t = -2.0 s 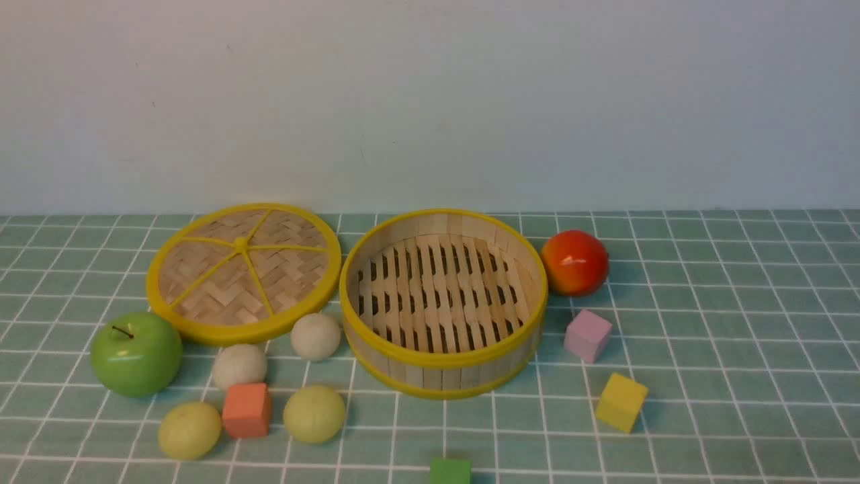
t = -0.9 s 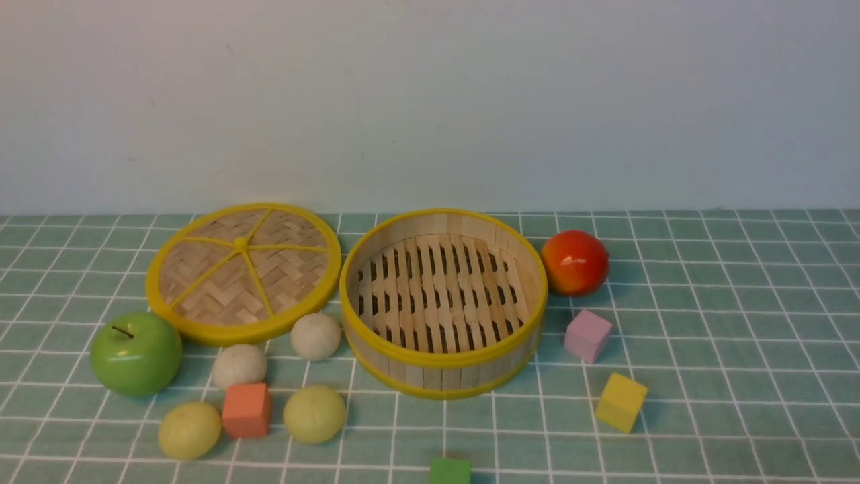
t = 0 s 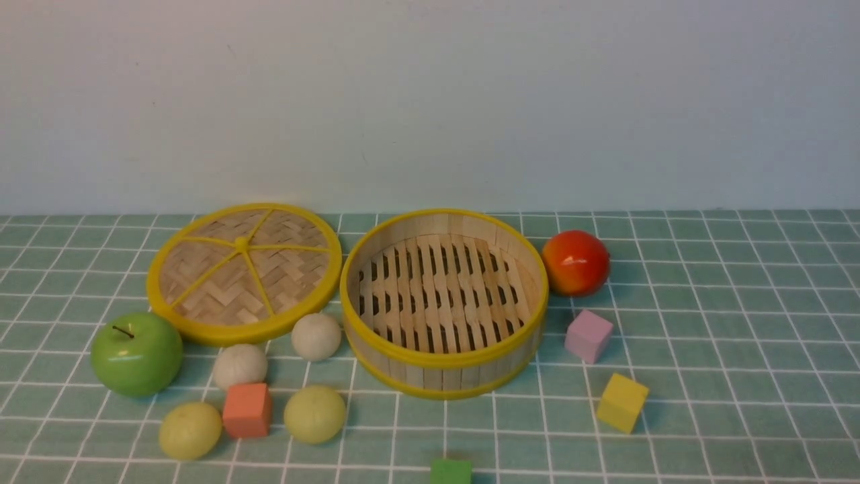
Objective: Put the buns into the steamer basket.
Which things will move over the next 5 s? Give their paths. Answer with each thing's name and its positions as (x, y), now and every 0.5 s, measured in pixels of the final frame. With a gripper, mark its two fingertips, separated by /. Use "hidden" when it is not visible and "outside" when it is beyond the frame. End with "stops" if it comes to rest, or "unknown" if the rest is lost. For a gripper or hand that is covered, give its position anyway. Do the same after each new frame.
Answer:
yellow bun: (191, 430) (191, 430) (191, 430) (191, 430) (191, 430) (191, 430) (191, 430) (191, 430) (191, 430) (199, 377) (310, 303)
robot's left gripper: outside outside outside (32, 333)/(66, 316) (105, 423)/(138, 412) (170, 395)/(203, 395) (160, 399)/(190, 398) (171, 397)/(201, 394) (181, 413)/(209, 410) (192, 411)/(192, 411) (317, 260)/(317, 260)

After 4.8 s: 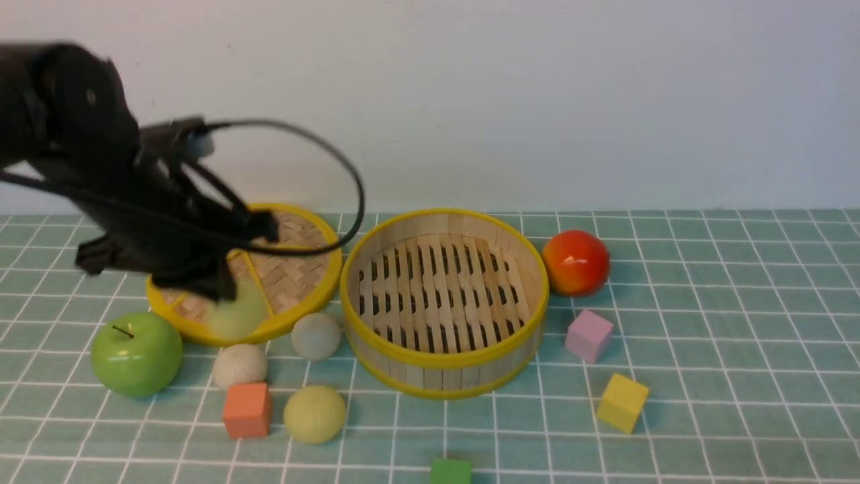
yellow bun: (235, 311) (423, 292) (427, 307) stops
yellow bun: (314, 414) (314, 414) (314, 414) (314, 414) (314, 414) (316, 415) (333, 367) (360, 320) (434, 296) (489, 302) (493, 307)
robot's left gripper: (232, 292)/(232, 292) (420, 274)/(420, 274) (409, 288)/(439, 288) (286, 295)/(335, 300) (292, 358)/(325, 364) (307, 397)/(334, 403) (318, 404)/(323, 405) (372, 281)/(372, 281) (416, 295)/(416, 295) (498, 282)/(499, 282) (484, 295)/(505, 297)

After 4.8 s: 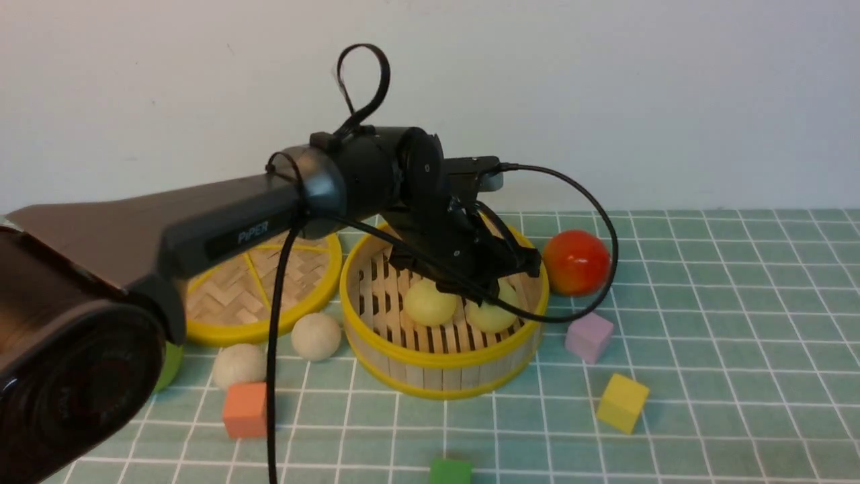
white bun: (241, 367) (241, 367) (241, 367) (241, 367) (241, 368) (244, 358) (333, 275) (396, 248) (401, 261) stops
robot's left gripper: (494, 296)/(498, 297) (439, 246)/(484, 252) (236, 253)/(261, 253) (227, 336)/(251, 336) (232, 355)/(256, 356) (244, 354)/(244, 354) (321, 202)/(321, 202) (398, 245)/(398, 245) (371, 238)/(398, 238) (281, 293)/(307, 293) (300, 317)/(323, 317)

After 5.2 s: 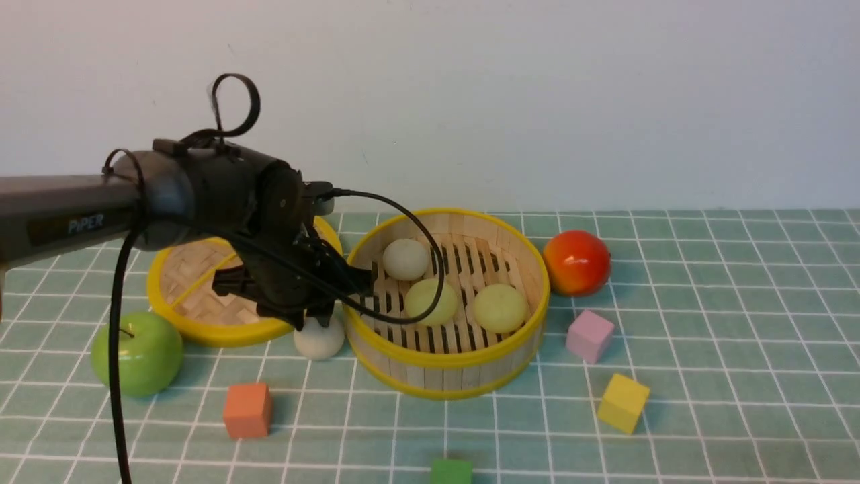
white bun: (318, 336) (374, 295) (430, 254) (473, 237) (469, 265) stops
robot's left gripper: (305, 318)/(328, 318) (315, 325)/(316, 325) (334, 179)/(334, 179) (474, 226)/(475, 226) (448, 235)/(475, 235) (311, 84)/(343, 84) (22, 313)/(22, 313) outside outside outside outside

